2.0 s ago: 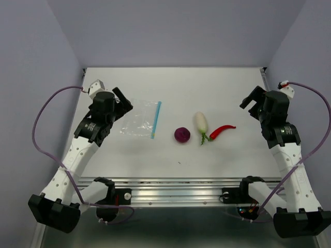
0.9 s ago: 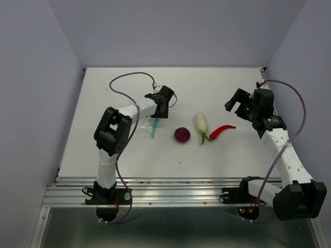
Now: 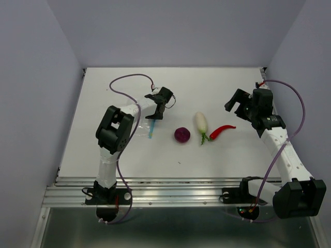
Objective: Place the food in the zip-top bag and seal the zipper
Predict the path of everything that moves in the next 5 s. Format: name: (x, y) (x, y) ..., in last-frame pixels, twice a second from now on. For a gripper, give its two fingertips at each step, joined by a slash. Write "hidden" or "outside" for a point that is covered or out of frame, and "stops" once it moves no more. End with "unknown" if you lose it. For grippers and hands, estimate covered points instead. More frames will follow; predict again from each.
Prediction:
clear zip-top bag with blue zipper: (139, 117) (136, 116) (141, 110) (151, 110) (154, 110) (156, 110) (158, 110) (160, 112) (161, 111) (163, 111) (164, 111)
robot's left gripper: (149, 118)/(155, 118) (150, 117)/(150, 117) (151, 105)/(151, 105) (158, 102)/(158, 102) (161, 102)/(161, 102) (162, 102)/(162, 102) (160, 104)/(164, 103) (158, 107)/(166, 105) (157, 107)/(157, 107) (159, 107)/(159, 107) (160, 107)/(160, 107)
robot's right gripper: (225, 105)/(240, 112) (225, 105)/(240, 112) (217, 104)/(231, 109) (178, 105)/(191, 106) (165, 99)/(178, 100) (163, 100)/(172, 101) (165, 103)/(165, 103) (166, 105)/(166, 105) (174, 100)/(174, 100) (187, 100)/(187, 100) (179, 105)/(184, 105)

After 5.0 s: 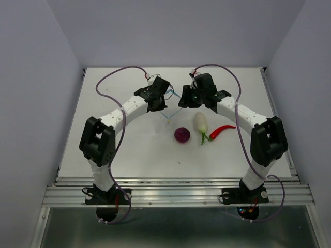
purple onion: (182, 135) (182, 135) (182, 135) (182, 135) (182, 134) (181, 133) (181, 111) (175, 95) (174, 100) (173, 103) (173, 104)
robot's right gripper: (178, 105)/(184, 105) (176, 103)/(189, 102) (178, 128)/(192, 124) (177, 135)/(191, 131) (175, 136)/(189, 133) (177, 134)/(187, 133) (178, 112)/(189, 111) (171, 93)/(183, 94) (169, 99)/(180, 99) (168, 105)/(179, 104) (165, 105)/(180, 103)

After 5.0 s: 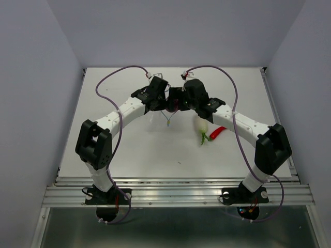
clear zip-top bag with blue zipper: (163, 110) (164, 109) (164, 109) (165, 109) (167, 109) (171, 108) stops
purple onion: (173, 104) (173, 104) (173, 103) (173, 104) (173, 106) (168, 114) (171, 117) stops
robot's right gripper: (165, 105)/(180, 103) (177, 94)/(193, 95) (181, 99)/(193, 101) (178, 105)/(189, 106) (181, 108)/(181, 108) (190, 101)/(190, 101) (190, 100)/(190, 100) (179, 95)/(190, 95) (190, 97)/(206, 99) (195, 116)/(210, 118) (197, 122)/(205, 123)

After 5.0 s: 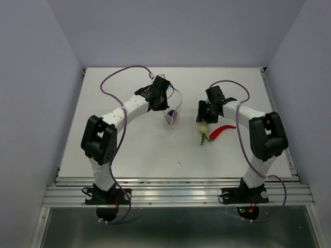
white radish with green leaves: (202, 126) (198, 110) (186, 87) (179, 78) (176, 86) (176, 95) (175, 100) (174, 104) (174, 105) stops
robot's right gripper: (197, 122)/(205, 123) (193, 98)/(201, 100) (185, 73)/(192, 74) (177, 70)/(182, 70) (174, 80)/(180, 81) (171, 91)/(179, 91) (171, 97)/(179, 96) (169, 95)/(181, 94) (173, 93)/(176, 92) (172, 100)/(175, 100) (175, 91)/(185, 91)

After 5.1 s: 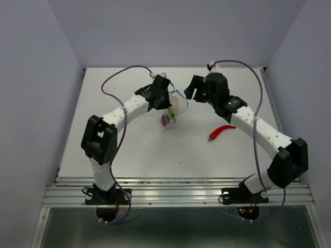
clear zip-top bag with blue zipper: (172, 109) (172, 109) (172, 109) (172, 110) (172, 110) (173, 110) (173, 110) (173, 112) (172, 114) (172, 116) (172, 117)
purple onion: (168, 120) (168, 120) (168, 120) (168, 121) (168, 121) (169, 121) (170, 121) (169, 123) (168, 125) (167, 127) (167, 128)
white radish with green leaves: (173, 107) (173, 108) (173, 109) (173, 109) (174, 109) (174, 110) (174, 110) (174, 111) (174, 113) stops
red chili pepper: (221, 131) (221, 131) (221, 131) (219, 125) (202, 99) (184, 91) (179, 97) (178, 104) (176, 110) (175, 115) (175, 116)
robot's right gripper: (185, 90)/(197, 92) (217, 123)/(232, 131) (216, 127)/(229, 134) (221, 128)/(224, 130) (204, 94)/(208, 95) (181, 88)/(184, 89) (175, 94)/(179, 94) (174, 103)/(178, 103) (172, 111)/(175, 110) (169, 116)/(173, 115) (170, 117)/(174, 116)

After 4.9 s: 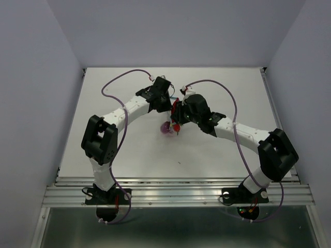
robot's right gripper: (170, 117)/(174, 116) (169, 117)/(180, 115) (170, 110)/(185, 107) (176, 101)/(186, 100) (179, 102)/(189, 102) (181, 102)/(185, 102) (177, 104)/(180, 104) (172, 110)/(175, 109) (172, 109)/(176, 108) (172, 108)/(184, 108) (172, 106)/(187, 105)

